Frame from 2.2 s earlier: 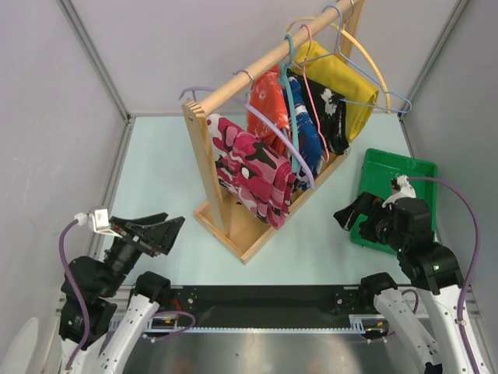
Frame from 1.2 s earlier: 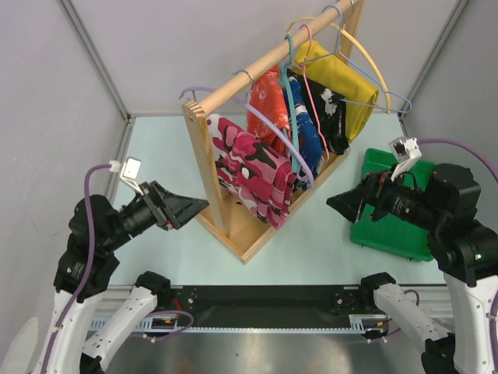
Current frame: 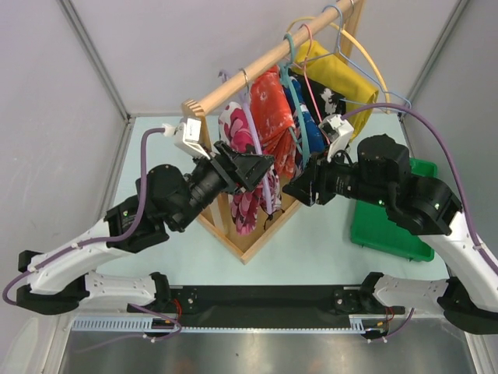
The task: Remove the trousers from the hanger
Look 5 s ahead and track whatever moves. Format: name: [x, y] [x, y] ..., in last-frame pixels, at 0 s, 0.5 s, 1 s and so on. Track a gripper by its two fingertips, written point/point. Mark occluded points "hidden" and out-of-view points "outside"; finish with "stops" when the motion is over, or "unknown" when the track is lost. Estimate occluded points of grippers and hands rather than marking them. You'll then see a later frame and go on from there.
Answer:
pink camouflage trousers: [249, 168] [247, 168] [249, 168] [251, 168] [250, 168] [246, 166] [243, 170] [242, 166] [251, 159] [261, 177] [254, 204]
lilac plastic hanger: [250, 136] [248, 129] [248, 121] [248, 120] [247, 121] [246, 125] [243, 126] [246, 121] [260, 123] [265, 149] [255, 176]
robot's left gripper: [255, 157]/[272, 155] [248, 146]/[269, 141] [260, 140]/[277, 135] [262, 136]/[278, 131] [262, 135]/[280, 129] [262, 135]/[280, 129] [270, 137]/[278, 134] [276, 134]/[276, 134] [289, 139]/[289, 139] [288, 167]/[288, 167] [257, 201]/[257, 201]
robot's right gripper: [284, 187]/[293, 182] [275, 192]/[285, 185] [275, 186]/[288, 178] [287, 182]/[302, 174] [290, 175]/[305, 167] [275, 188]/[285, 183] [271, 190]/[274, 188] [273, 189]/[276, 186] [297, 194]/[312, 185] [324, 209]/[340, 199] [312, 230]/[329, 221]

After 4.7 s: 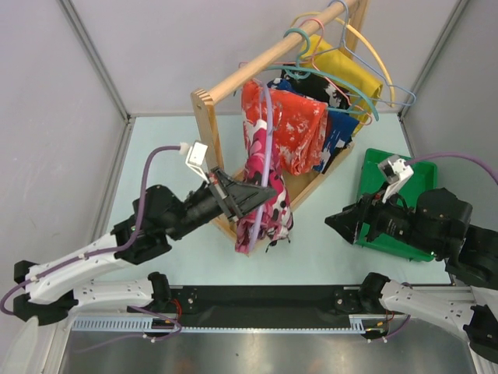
pink camouflage trousers: [264, 193] [246, 212] [249, 220] [249, 223] [248, 222] [247, 222] [246, 221] [249, 218] [246, 213] [246, 212] [246, 216]
lilac plastic hanger: [263, 164] [249, 185] [247, 191] [246, 191] [246, 191] [245, 191] [244, 190] [244, 189] [242, 187] [237, 187] [231, 187]
robot's left gripper: [274, 189]/[274, 189] [256, 201]/[256, 201] [259, 196]/[259, 196] [257, 194]/[257, 194] [257, 194]/[257, 194] [257, 194]/[257, 194] [255, 194]/[255, 194] [254, 193]/[254, 193] [253, 191]/[253, 191] [247, 188]/[247, 188] [241, 191]/[241, 191]
robot's right gripper: [324, 218]/[341, 208] [305, 229]/[323, 219] [266, 255]/[287, 230] [256, 243]/[280, 222] [246, 246]/[267, 226] [243, 239]/[263, 224] [245, 235]/[264, 221] [251, 227]/[269, 215] [245, 216]/[261, 205] [246, 207]/[249, 206] [251, 199]/[254, 198]

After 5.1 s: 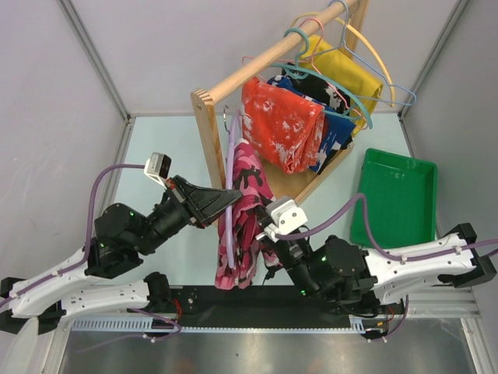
pink camouflage trousers: [245, 217] [259, 200] [272, 181] [312, 168] [337, 185] [344, 206] [364, 197] [394, 181] [400, 182] [397, 195] [394, 205]
lilac plastic hanger: [230, 188] [231, 189] [231, 191] [236, 201] [238, 207] [242, 207] [242, 206] [240, 205] [234, 201] stops
robot's left gripper: [241, 191]/[241, 191] [244, 193]/[244, 193] [242, 194]/[242, 194] [247, 204]/[247, 204] [249, 209]/[249, 209] [252, 209]/[252, 209] [252, 210]/[252, 210] [251, 211]/[251, 211] [246, 208]/[246, 208] [242, 210]/[242, 210] [242, 212]/[242, 212]
robot's right gripper: [254, 195]/[256, 193] [267, 176]/[270, 174] [296, 138]/[300, 136] [328, 102]/[332, 101] [342, 145]/[345, 143] [356, 170]/[359, 170] [403, 162]/[405, 162] [436, 141]/[438, 142] [440, 138]/[441, 139] [440, 158]/[440, 160] [436, 192]/[437, 194]

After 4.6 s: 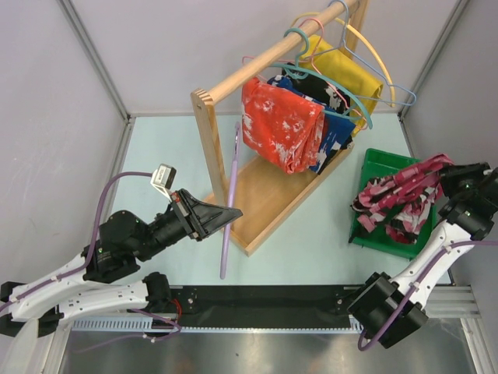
pink camouflage trousers: [397, 199] [394, 206] [391, 213] [392, 212] stops
lilac plastic hanger: [231, 200] [232, 201] [232, 201] [238, 202] [240, 199] [245, 194] [252, 192] [250, 188] [243, 183] [249, 177] [263, 162]
robot's left gripper: [242, 211]/[242, 211] [242, 213]/[242, 213] [242, 213]/[242, 213] [250, 213]/[250, 213] [251, 209]/[251, 209] [258, 201]/[258, 201] [266, 196]/[266, 196] [265, 194]/[265, 194] [263, 191]/[263, 191] [260, 200]/[262, 197] [249, 223]/[249, 230]
robot's right gripper: [440, 165]/[441, 167] [432, 193]/[433, 195] [398, 185]/[399, 187] [400, 175]/[419, 192] [365, 185]/[390, 196] [299, 234]/[322, 227] [250, 238]/[267, 225] [245, 234]/[256, 226] [253, 228]/[254, 228] [270, 227]/[271, 226] [294, 210]/[295, 209]

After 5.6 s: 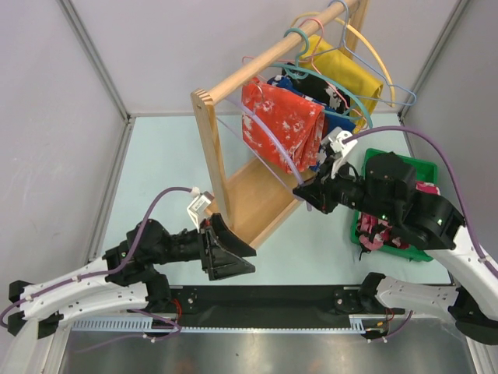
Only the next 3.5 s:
lilac plastic hanger: [265, 146] [264, 141] [253, 129] [254, 126] [253, 125] [252, 127] [257, 129] [259, 127]
robot's left gripper: [256, 252]/[256, 266] [257, 257]/[257, 272] [235, 223]/[240, 239] [174, 196]/[190, 204] [172, 206]/[199, 206] [173, 206]/[200, 204] [164, 200]/[188, 191] [176, 216]/[190, 205]
robot's right gripper: [296, 187]/[297, 187] [306, 184]/[306, 183] [292, 173]/[293, 172] [292, 173]/[293, 172] [296, 170]/[297, 168] [297, 189]/[317, 174] [321, 204]/[343, 196] [306, 226]/[324, 226]

